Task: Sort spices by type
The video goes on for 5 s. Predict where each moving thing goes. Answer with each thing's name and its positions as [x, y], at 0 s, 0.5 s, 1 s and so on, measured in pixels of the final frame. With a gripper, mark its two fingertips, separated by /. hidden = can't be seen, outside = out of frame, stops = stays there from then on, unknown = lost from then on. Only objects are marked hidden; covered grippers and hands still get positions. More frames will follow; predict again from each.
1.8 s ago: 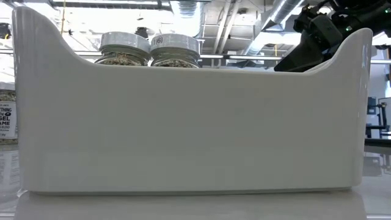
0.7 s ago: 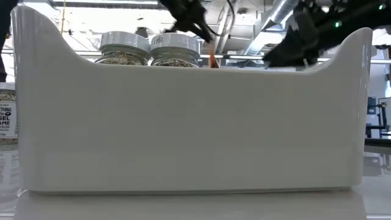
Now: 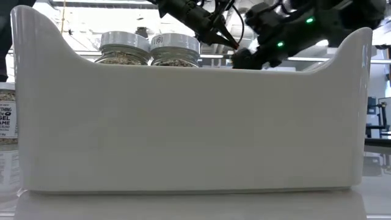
orange spice packet: [240, 67] hidden hidden [238, 62] [270, 42] [322, 18] [343, 8] hidden hidden hidden hidden
left gripper: [239, 46]/[237, 49] [236, 45]/[234, 48] [237, 46]/[232, 51] [232, 44]/[227, 57] [210, 27]/[205, 39] [233, 5]/[230, 18] [286, 0]/[283, 5] outside outside outside outside
right gripper: [231, 57]/[234, 68] [224, 55]/[230, 69] [224, 57]/[230, 69] [227, 61]/[233, 68] [263, 48]/[266, 52] [313, 23]/[316, 25] [329, 7]/[332, 9] outside outside outside [346, 2]/[351, 4]

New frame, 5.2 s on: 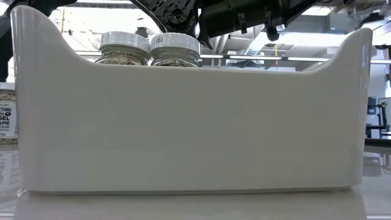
orange spice packet: hidden hidden [329, 2] [325, 6] [325, 13] [326, 15] [326, 16] [331, 15] [354, 4] [385, 2] hidden
left gripper: outside outside [328, 5]/[328, 8] [328, 14]/[327, 17] [328, 25]/[327, 29] [328, 28]/[327, 32] [328, 30]/[327, 33] [327, 32]/[325, 37] [320, 36]/[313, 48] [293, 40]/[289, 54] [274, 34]/[271, 49]
right gripper: [346, 2]/[351, 4] [345, 10]/[351, 11] [344, 15]/[351, 15] outside outside outside outside [330, 19]/[334, 17] outside outside outside

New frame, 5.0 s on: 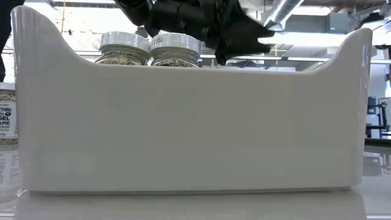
left gripper: [274, 34]/[271, 49] [275, 4]/[275, 8] [271, 0]/[270, 0] [272, 0]/[271, 0] [273, 0]/[272, 2] [273, 0]/[272, 2] [273, 0]/[272, 2] [273, 0]/[272, 2] [255, 2]/[254, 10] [233, 3]/[230, 19] [208, 13]/[205, 28]

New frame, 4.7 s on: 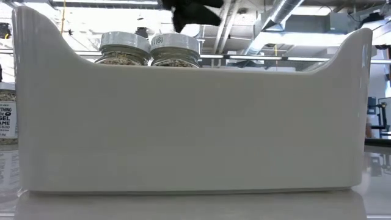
left gripper: [224, 4]/[221, 23] [197, 19]/[194, 31] [170, 34]/[168, 38] [161, 38]/[158, 42] [152, 42]/[149, 45] [147, 42]/[144, 46] [144, 45]/[141, 49] [133, 60]/[129, 64] [129, 66]/[125, 70] stops
right gripper: outside outside [295, 16]/[298, 23] [268, 32]/[273, 39] [246, 44]/[255, 51] [239, 41]/[255, 53] [223, 46]/[240, 60] [202, 71]/[221, 80] [196, 85]/[213, 91] [200, 92]/[212, 96] [204, 87]/[213, 88]

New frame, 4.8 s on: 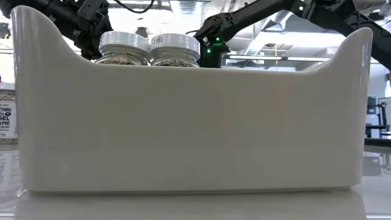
red-lidded spice jar: hidden hidden [216, 35] [219, 53] [221, 69] hidden hidden hidden hidden hidden hidden
left gripper: [129, 66]/[125, 70] [129, 66]/[125, 70] [129, 66]/[125, 70] [127, 67]/[123, 71] [124, 71]/[120, 75] [122, 73]/[118, 77] stops
right gripper: [202, 97]/[211, 99] [208, 72]/[215, 72] [213, 47]/[218, 46] [219, 55]/[223, 52] [222, 72]/[227, 70] [224, 86]/[229, 83] [226, 104]/[231, 101] [224, 116]/[230, 113] [224, 117]/[230, 113] [224, 118]/[231, 112] [225, 109]/[230, 100]

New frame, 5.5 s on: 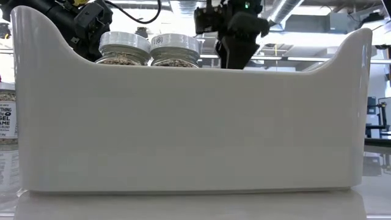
left gripper: [122, 75]/[117, 78] [122, 75]/[117, 78] [121, 75]/[117, 79] [120, 76]/[116, 80] [120, 76]/[115, 80] [120, 76]/[115, 80] [120, 76]/[115, 80] [122, 79]/[117, 82] [122, 79]/[117, 82] [106, 53]/[101, 55] [66, 86]/[60, 89]
right gripper: [229, 85]/[225, 73] [266, 67]/[267, 57] [268, 69]/[271, 65] [261, 76]/[266, 80] [261, 78]/[267, 83] [271, 94]/[277, 99] [279, 97]/[285, 101] stops

